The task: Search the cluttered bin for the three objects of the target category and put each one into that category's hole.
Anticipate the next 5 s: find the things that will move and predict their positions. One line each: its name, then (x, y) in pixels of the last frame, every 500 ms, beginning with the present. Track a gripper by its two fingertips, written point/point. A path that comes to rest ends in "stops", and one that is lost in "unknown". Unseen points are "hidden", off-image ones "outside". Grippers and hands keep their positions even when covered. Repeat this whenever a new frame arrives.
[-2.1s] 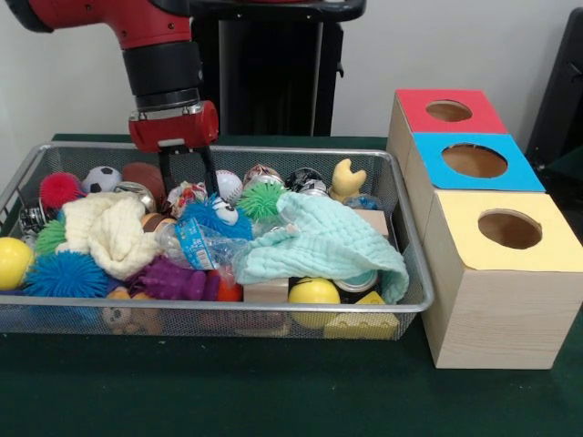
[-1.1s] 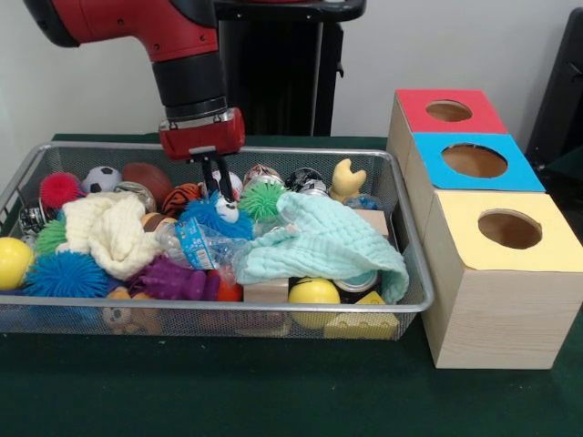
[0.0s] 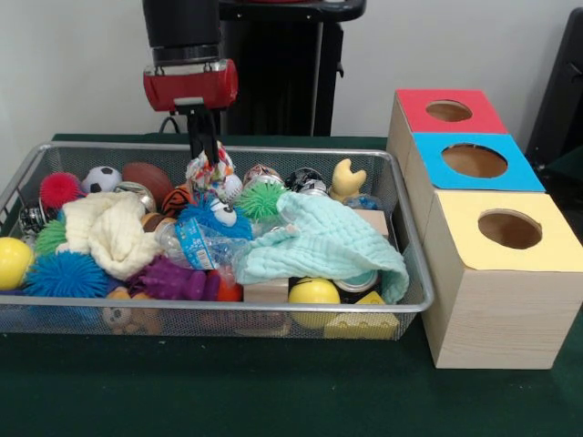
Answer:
colorful patterned cloth: (210, 171) (234, 149) (292, 139) (332, 123) (356, 107) (408, 94) (442, 82) (443, 67) (449, 64) (478, 87) (499, 112)
gripper: (204, 172)/(204, 172) (219, 143)/(219, 143) (284, 129)/(284, 129) (334, 111)/(334, 111) (353, 94)/(353, 94) (408, 83)/(408, 83) (456, 70)/(456, 70) (451, 51)/(451, 51) (451, 40)/(451, 40) (482, 64)/(482, 64) (509, 94)/(509, 94)

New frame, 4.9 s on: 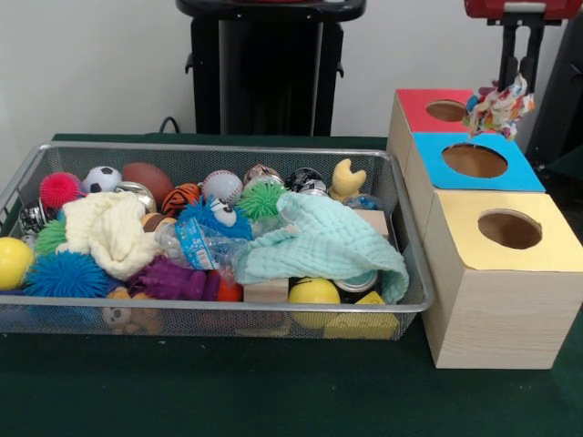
colorful patterned cloth: (497, 109) (503, 126) (502, 145) (514, 169) (539, 190) (554, 199) (548, 218) (531, 243) (492, 260) (488, 262) (523, 256)
gripper: (508, 93)/(508, 93) (513, 111)/(513, 111) (509, 128)/(509, 128) (518, 156)/(518, 156) (549, 175)/(549, 175) (567, 185)/(567, 185) (559, 205)/(559, 205) (524, 236)/(524, 236) (468, 261)/(468, 261) (462, 259)/(462, 259) (512, 242)/(512, 242)

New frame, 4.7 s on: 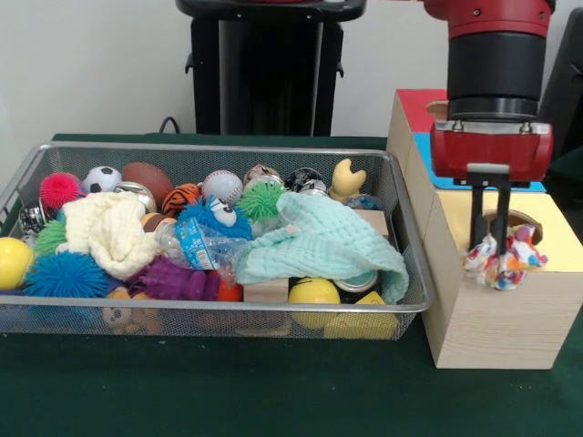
colorful patterned cloth: (504, 260) (535, 253) (537, 248) (526, 241) (517, 232) (517, 229) (520, 228) (522, 228) (524, 226) (527, 224) (530, 225)
gripper: (474, 253)/(474, 253) (523, 240)/(523, 240) (519, 239)/(519, 239) (487, 238)/(487, 238) (475, 226)/(475, 226) (475, 225)/(475, 225) (481, 225)/(481, 225) (481, 224)/(481, 224) (481, 224)/(481, 224) (488, 220)/(488, 220) (500, 224)/(500, 224)

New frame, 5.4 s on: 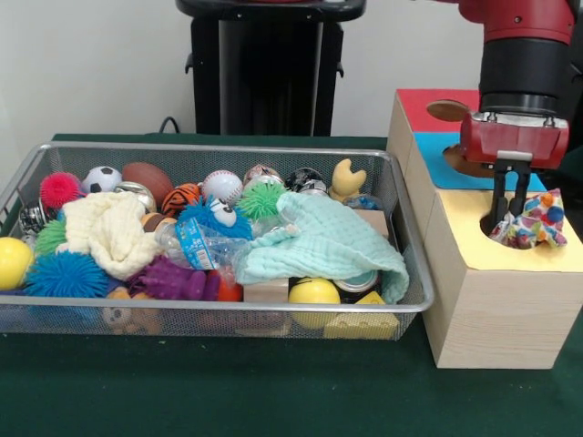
colorful patterned cloth: (531, 225) (529, 228) (524, 233) (519, 239) (517, 242) stops
gripper: (500, 227)/(500, 227) (497, 238)/(497, 238) (491, 255)/(491, 255) (479, 273)/(479, 273) (477, 281)/(477, 281) (478, 287)/(478, 287) stops

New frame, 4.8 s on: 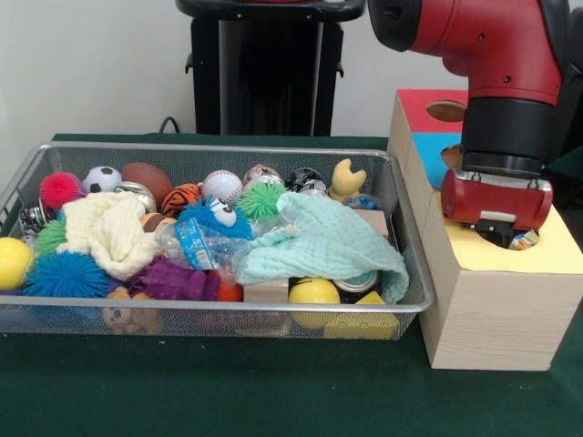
colorful patterned cloth: (519, 244) (519, 244) (519, 244) (519, 243) (517, 243) (516, 242) (516, 241) (513, 238) stops
gripper: (480, 288)/(480, 288) (480, 289)/(480, 289) (480, 288)/(480, 288) (480, 281)/(480, 281) (481, 268)/(481, 268) (481, 264)/(481, 264) (481, 263)/(481, 263) (482, 248)/(482, 248) (483, 232)/(483, 232) stops

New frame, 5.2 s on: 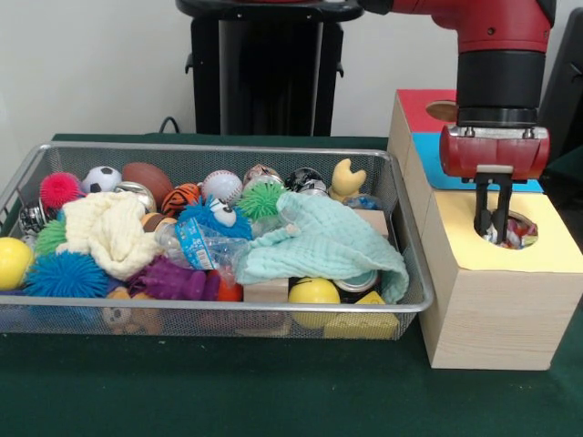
gripper: (484, 240)/(484, 240) (495, 248)/(486, 248) (488, 253)/(488, 253) (488, 253)/(488, 253) (512, 254)/(486, 253) (513, 254)/(483, 253) (513, 254)/(483, 253) (488, 252)/(488, 252) (487, 253)/(487, 253) (484, 243)/(484, 243) (484, 224)/(484, 224)

